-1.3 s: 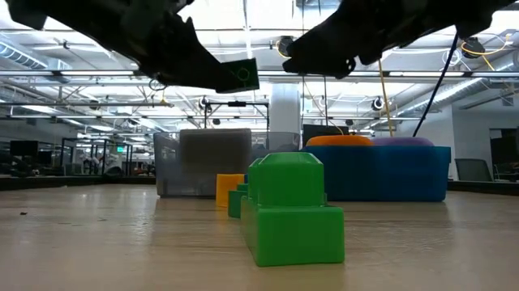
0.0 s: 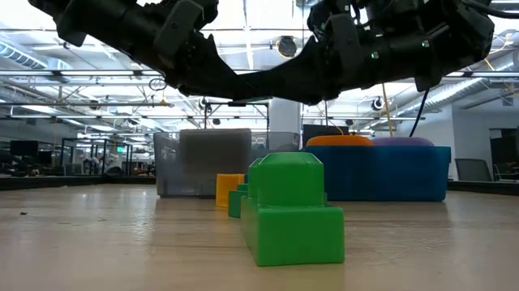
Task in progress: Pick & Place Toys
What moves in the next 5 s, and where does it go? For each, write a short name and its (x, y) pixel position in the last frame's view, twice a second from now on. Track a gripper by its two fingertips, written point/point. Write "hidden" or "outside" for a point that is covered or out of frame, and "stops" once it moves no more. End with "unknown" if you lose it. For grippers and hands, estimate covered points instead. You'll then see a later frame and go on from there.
small dark green block: (252, 85) (251, 77) (249, 69) (251, 75) (266, 132) hidden hidden hidden hidden hidden hidden
blue toy block: (269, 192) (269, 192) (269, 192) (269, 192) (269, 192) (269, 192) (269, 192) (269, 192) (263, 192) (251, 192) (212, 196)
long dark green block: (277, 202) (277, 202) (277, 202) (277, 202) (277, 202) (277, 202) (277, 202) (277, 202) (268, 204) (255, 207) (212, 218)
bright green large-stud block: (291, 212) (291, 212) (291, 212) (291, 212) (291, 212) (291, 212) (291, 212) (291, 212) (290, 214) (288, 218) (269, 241)
robot's left gripper: (250, 95)/(252, 93) (249, 93)/(251, 91) (229, 55)/(228, 49) (232, 39)/(232, 32) (230, 47)/(229, 40) (230, 47)/(230, 40) (228, 60)/(227, 52) (265, 92)/(265, 79) (301, 154)/(297, 154) (259, 201)/(250, 194) (240, 160)/(221, 146)
robot's right gripper: (252, 92)/(253, 98) (252, 92)/(253, 96) (259, 72)/(259, 77) (248, 77)/(251, 81) (267, 131)/(271, 133) (261, 130)/(272, 138) (256, 13)/(250, 36) outside outside outside outside

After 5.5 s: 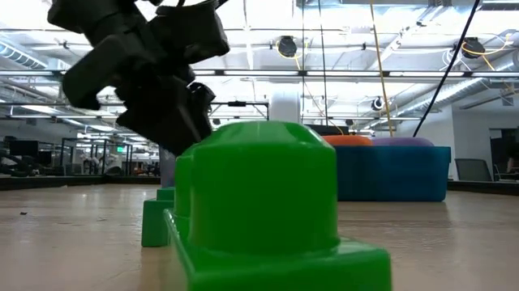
orange toy block: hidden hidden hidden hidden hidden (230, 77) (234, 73) (237, 71) (240, 70) (243, 69) (262, 53)
robot's left gripper: (219, 165)/(206, 170) (221, 166)/(210, 170) (215, 190)/(197, 200) (218, 190)/(200, 201) (217, 171)/(207, 174) (226, 82)/(226, 90) (231, 77)/(231, 85) (232, 77)/(233, 85) (239, 72)/(242, 78) (238, 73)/(241, 80) (247, 68)/(252, 72)
robot's right gripper: outside outside outside outside outside (272, 11)/(270, 27) (249, 60)/(251, 78) (231, 63)/(238, 92) (230, 60)/(237, 89) (235, 48)/(239, 72) outside/(291, 12)

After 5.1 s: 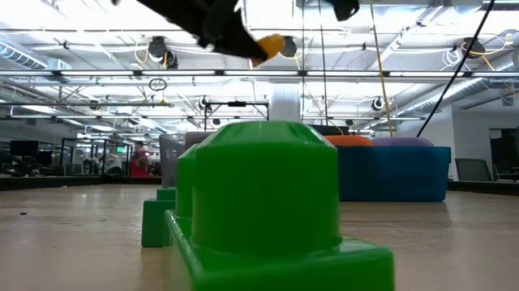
orange toy block: (265, 49) (260, 92) hidden hidden hidden hidden hidden hidden hidden hidden hidden
blue toy block: hidden hidden hidden hidden hidden hidden hidden hidden hidden (242, 92) (256, 68)
robot's left gripper: (260, 59)/(265, 59) (257, 111)/(262, 107) (243, 141)/(256, 133) (250, 120)/(263, 100) (207, 44)/(202, 10) (179, 27)/outside (169, 41)/outside (161, 46)/outside (159, 43)/outside (162, 44)/outside (173, 41)/outside
robot's right gripper: outside outside outside outside outside outside (252, 130)/(244, 135) (247, 193)/(254, 182) (248, 211)/(252, 206) (244, 68)/(240, 78) (258, 75)/(259, 78)

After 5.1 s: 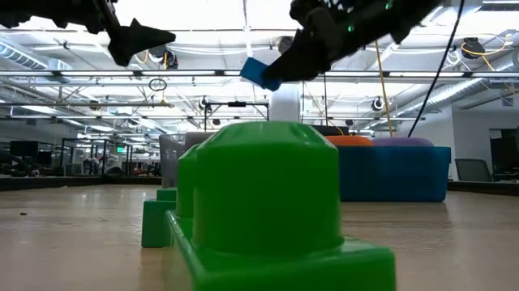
long dark green block: (212, 218) (212, 218) (212, 218) (212, 218) (212, 218) (212, 218) (212, 218) (212, 218) (221, 218) (208, 217) (202, 217)
bright green large-stud block: (273, 241) (273, 241) (273, 241) (273, 241) (273, 241) (273, 241) (273, 241) (273, 241) (361, 224) (332, 209) (316, 204)
robot's left gripper: (176, 37)/outside (180, 34)/(171, 11) (184, 36)/(177, 26) (185, 40)/(180, 30) (184, 45)/(181, 24) (180, 61)/(179, 26) (206, 76)/(188, 11) (255, 119)/(212, 56) (277, 202)/(277, 198) (277, 184)/(297, 173) (233, 131)/(221, 96)
robot's right gripper: (261, 81)/(262, 84) (268, 114)/(272, 116) (269, 150)/(277, 153) (262, 99)/(271, 108) (269, 30)/(259, 51) outside outside outside outside outside outside

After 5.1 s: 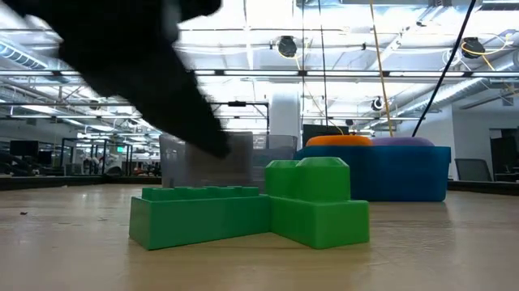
long dark green block: (202, 217) (202, 217) (202, 217) (206, 215) (201, 156) (198, 86) (232, 79) (254, 103) hidden hidden hidden
robot's left gripper: (225, 153)/(220, 141) (224, 177)/(228, 154) (232, 169)/(243, 149) (225, 221)/(220, 224) (202, 234)/(199, 242) (224, 79)/(219, 63) (252, 38)/(257, 31) (260, 106)/(265, 102) (243, 147)/(250, 142) (240, 144)/(254, 137) (244, 100)/(252, 82)
robot's right gripper: outside outside outside outside outside outside outside outside outside/(256, 12) (254, 21)/(253, 40) (260, 15)/(255, 35)

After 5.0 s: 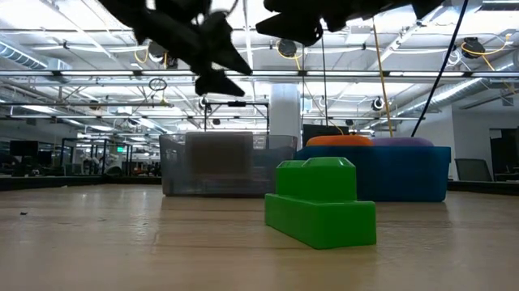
bright green large-stud block: (319, 205) (319, 205) (319, 205) (310, 199) (300, 189) (283, 122) (261, 20) (235, 49) (258, 118) (266, 151) (266, 152)
robot's left gripper: (244, 97)/(252, 77) (201, 71)/(200, 41) (169, 53)/(149, 2) (164, 53)/outside (163, 54)/outside (164, 54)/outside (168, 48)/(148, 2) (170, 39)/(146, 11) (172, 39)/(148, 14) (181, 53)/(170, 33) (162, 13)/outside
robot's right gripper: (262, 15)/(256, 36) outside/(273, 21) (297, 109)/(285, 128) (302, 211)/(308, 202) (302, 233)/(301, 223) (283, 71)/(277, 95) outside (238, 66)/(243, 70) (261, 131)/(267, 133) (258, 136)/(270, 142) (282, 66)/(284, 84)

